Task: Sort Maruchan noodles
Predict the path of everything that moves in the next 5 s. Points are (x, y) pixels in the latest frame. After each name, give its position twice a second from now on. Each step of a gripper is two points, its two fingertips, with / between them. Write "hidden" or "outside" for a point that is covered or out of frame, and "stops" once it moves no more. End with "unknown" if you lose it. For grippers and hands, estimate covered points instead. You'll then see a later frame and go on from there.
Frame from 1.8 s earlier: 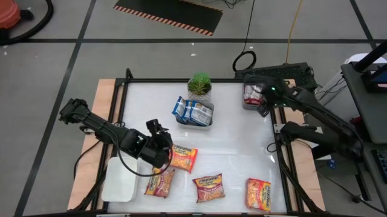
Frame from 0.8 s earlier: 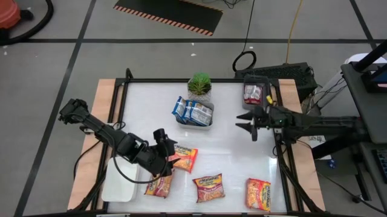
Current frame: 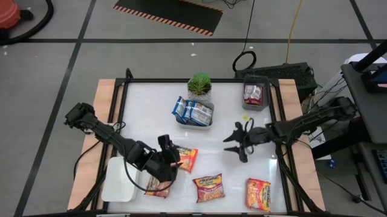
dark red Maruchan noodle packet: (209, 188) (209, 188) (209, 188) (209, 188) (206, 190) (204, 192) (205, 187) (211, 170) (230, 164) (236, 163) (236, 163)
robot's left gripper: (180, 147)/(183, 162) (180, 149)/(183, 164) (178, 159)/(181, 174) (182, 174)/(183, 188) (179, 177)/(180, 192) (178, 179)/(179, 194) (177, 180)/(178, 195) (182, 176)/(183, 190) (190, 159)/(192, 172) (192, 146)/(194, 158) (199, 141)/(199, 153)
robot's right gripper: (224, 149)/(223, 141) (219, 163)/(218, 155) (223, 179)/(221, 172) (222, 182)/(220, 174) (220, 184)/(218, 177) (216, 186)/(215, 180) (214, 182)/(214, 182) (215, 170)/(215, 170) (216, 154)/(216, 154) (232, 150)/(232, 149) (233, 158)/(234, 153)

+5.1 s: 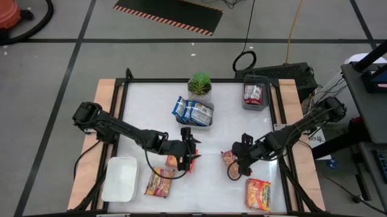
dark red Maruchan noodle packet: (236, 163) (236, 161) (235, 162) (227, 169) (227, 169) (228, 170) (228, 170) (228, 170) (225, 171) (222, 173) (221, 173)
robot's left gripper: (201, 142)/(201, 154) (208, 147)/(208, 158) (211, 149)/(210, 161) (211, 159)/(209, 170) (209, 162)/(207, 173) (212, 163)/(211, 175) (213, 163)/(213, 174) (213, 167)/(213, 168) (211, 170)/(211, 170) stops
robot's right gripper: (234, 160)/(235, 155) (241, 159)/(243, 154) (242, 155)/(243, 153) (234, 155)/(234, 153) (232, 152)/(233, 150) (231, 152)/(231, 150) (231, 154)/(232, 152) (231, 154)/(232, 152) (229, 153)/(229, 150) (228, 157)/(228, 153) (228, 163)/(226, 154)

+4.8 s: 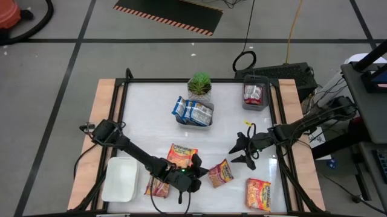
dark red Maruchan noodle packet: (221, 174) (220, 172) (220, 170) (219, 166) (218, 152) (219, 125) (225, 98) (241, 80) (246, 78) (245, 80) (246, 81)
robot's left gripper: (209, 171)/(209, 171) (210, 168)/(210, 168) (211, 165)/(211, 165) (214, 163)/(213, 165) (207, 142)/(208, 151) (181, 110)/(187, 121) (165, 98)/(172, 108) stops
robot's right gripper: (231, 161)/(229, 154) (228, 168)/(225, 158) (225, 170)/(222, 161) (222, 164)/(221, 160) (222, 151)/(221, 149) (224, 123)/(224, 120) (229, 98)/(229, 96) (242, 79)/(243, 77) (248, 80)/(250, 78) (246, 81)/(247, 79) (250, 80)/(253, 77)

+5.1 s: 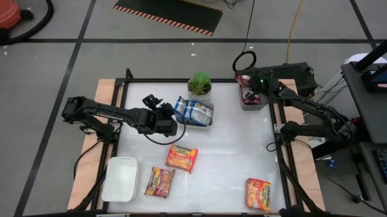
robot's left gripper: (163, 99)/(170, 108) (163, 99)/(170, 108) (164, 100)/(171, 110) (169, 118)/(173, 129) (168, 134)/(172, 146) (163, 149)/(168, 161) (166, 168)/(168, 181) (167, 185)/(167, 199) (163, 197)/(162, 212) (150, 199)/(150, 207) (150, 192)/(150, 202)
robot's right gripper: (252, 80)/(255, 77) (256, 77)/(261, 73) (255, 75)/(260, 71) (246, 77)/(251, 72) (232, 97)/(235, 92) (227, 120)/(228, 114) (222, 145)/(222, 138) (214, 161)/(214, 155) (218, 172)/(217, 165) (220, 178)/(219, 171) (221, 179)/(220, 172)

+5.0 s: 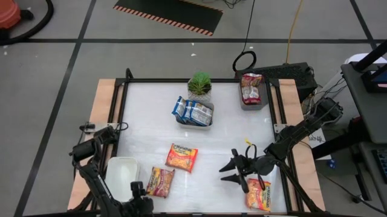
dark red Maruchan noodle packet: (160, 182) (160, 182) (159, 182) (161, 182) (167, 183) (174, 170) (179, 168) (181, 181) (183, 194) stops
robot's left gripper: (150, 192)/(150, 202) (150, 187)/(151, 198) (150, 187)/(150, 192) (150, 186)/(150, 186) (162, 184)/(162, 184) (171, 164)/(171, 164) (176, 164)/(176, 164) (180, 185)/(180, 185) (184, 191)/(184, 191) (184, 193)/(184, 193) (186, 191)/(186, 191)
robot's right gripper: (221, 179)/(220, 172) (222, 180)/(220, 173) (222, 180)/(220, 173) (221, 181)/(220, 174) (222, 186)/(219, 178) (216, 167)/(215, 159) (210, 163)/(208, 155) (204, 176)/(201, 169) (196, 192)/(190, 182) (192, 194)/(185, 183) (193, 196)/(187, 186)

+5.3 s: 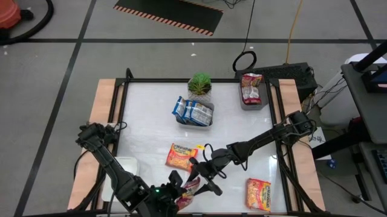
dark red Maruchan noodle packet: (187, 193) (190, 195) (192, 194) (192, 191) (192, 185) (192, 180) (208, 150) (227, 117) (243, 99) (249, 94) (249, 95)
robot's left gripper: (187, 191)/(187, 191) (190, 192)/(190, 192) (194, 189)/(194, 189) (192, 184)/(191, 187) (188, 167)/(187, 176) (171, 152)/(173, 162) (180, 162)/(181, 172) (187, 161)/(188, 171) (201, 158)/(200, 168) (205, 158)/(204, 169) (204, 161)/(203, 172)
robot's right gripper: (193, 195)/(186, 185) (196, 197)/(189, 188) (197, 197)/(193, 192) (195, 194)/(192, 190) (196, 192)/(193, 188) (195, 181)/(192, 178) (204, 148)/(203, 143) (230, 120)/(230, 115) (246, 101)/(248, 97) (251, 93)/(254, 90) (247, 97)/(249, 94)

